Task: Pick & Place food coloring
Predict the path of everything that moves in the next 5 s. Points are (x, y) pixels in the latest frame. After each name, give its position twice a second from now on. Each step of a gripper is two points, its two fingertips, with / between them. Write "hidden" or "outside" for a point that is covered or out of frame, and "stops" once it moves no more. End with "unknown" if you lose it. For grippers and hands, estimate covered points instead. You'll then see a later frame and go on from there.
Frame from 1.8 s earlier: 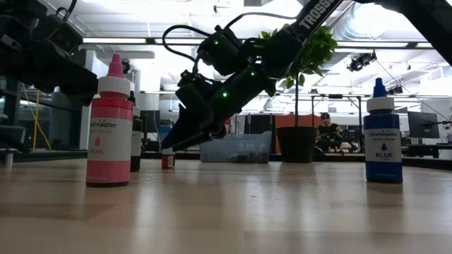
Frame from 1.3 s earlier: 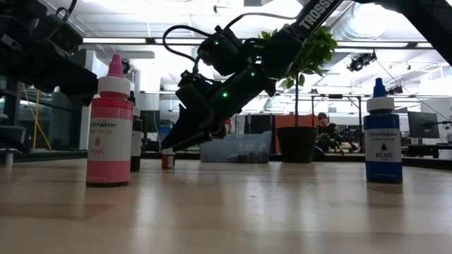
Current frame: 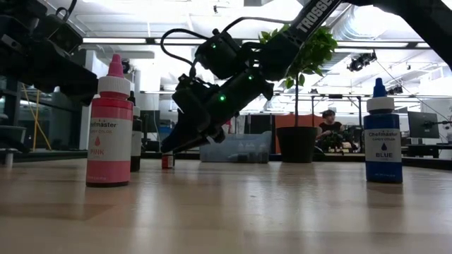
small red food coloring bottle: (167, 155) (165, 155) (165, 155) (186, 120) (206, 85) (223, 65) (222, 95) (224, 112) (227, 129) (227, 140) (229, 143)
robot's right gripper: (162, 149)/(167, 151) (161, 148)/(163, 149) (161, 148)/(163, 149) (170, 121)/(172, 122) (203, 66)/(205, 67) (219, 61)/(221, 61) (218, 98)/(221, 98) (229, 110)/(232, 111) (225, 126)/(228, 127) (224, 137)/(228, 138) (228, 140)/(232, 141)

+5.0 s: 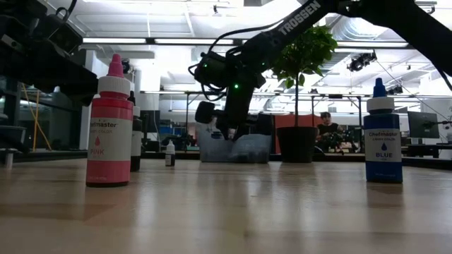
small red food coloring bottle: (229, 143) (230, 146) (230, 151) (228, 154) stops
robot's right gripper: (228, 140)/(232, 141) (228, 145)/(232, 146) (225, 145)/(234, 146) (216, 139)/(225, 140) (212, 122)/(221, 122) (192, 76)/(197, 75) (194, 46)/(196, 50) (183, 68)/(185, 73) (175, 116)/(175, 117) (172, 137)/(173, 135) (167, 142)/(171, 143)

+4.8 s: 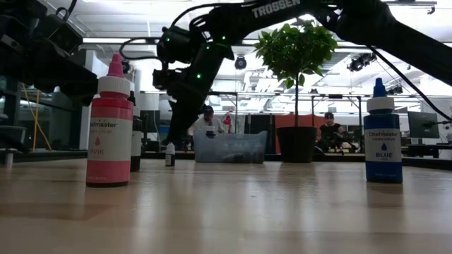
small dark food coloring bottle: (170, 153) (170, 153) (170, 153) (170, 145) (170, 137) (171, 103) (180, 63) (194, 71) (209, 92) (224, 113) (226, 123)
robot's right gripper: (170, 139)/(172, 139) (167, 149)/(171, 149) (167, 150)/(170, 150) (168, 149)/(170, 149) (169, 147)/(170, 147) (169, 96)/(170, 97) (177, 52)/(178, 54) (194, 67)/(196, 68) (217, 89)/(219, 89) (222, 112)/(225, 112) (226, 122)/(229, 122)

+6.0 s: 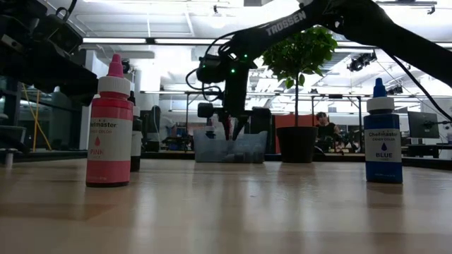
small dark food coloring bottle: (230, 143) (235, 147) (236, 152) stops
robot's right gripper: (230, 140)/(233, 140) (236, 145)/(239, 145) (234, 149)/(238, 149) (234, 142)/(244, 142) (227, 115)/(236, 115) (220, 51)/(226, 55) (290, 7)/(291, 16) (372, 19)/(369, 30) (396, 88)/(382, 96) (404, 92)/(382, 99) (390, 87)/(365, 96)

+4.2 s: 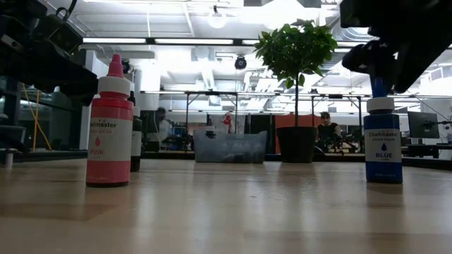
large blue food coloring bottle: (382, 134) (382, 134) (382, 134) (382, 134) (382, 134) (382, 134) (383, 134) (362, 112) (325, 76) (251, 28) (205, 51)
robot's right gripper: (398, 93)/(379, 100) (396, 93)/(376, 99) (400, 82)/(372, 94) (390, 87)/(365, 98) (393, 104)/(369, 114) (389, 105)/(367, 114) (390, 105)/(374, 112) (385, 103)/(371, 110) (331, 53)/(323, 63) (259, 1)/(258, 9) (200, 34)/(205, 37)

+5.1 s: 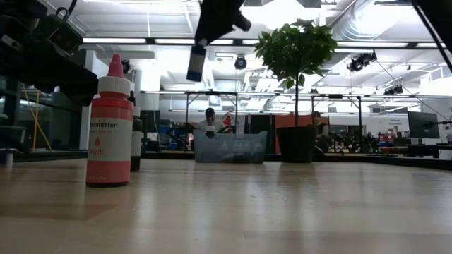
large blue food coloring bottle: (197, 59) (214, 76) (223, 99) (227, 121) (228, 128) (228, 135) (229, 141) stops
robot's right gripper: (196, 41)/(202, 44) (208, 61)/(216, 63) (219, 84)/(226, 85) (223, 106)/(230, 107) (225, 119)/(232, 120) (223, 126)/(230, 128) (224, 126)/(232, 127) (224, 125)/(232, 127) (220, 111)/(228, 112) (209, 68)/(216, 70) (211, 0)/(215, 9)

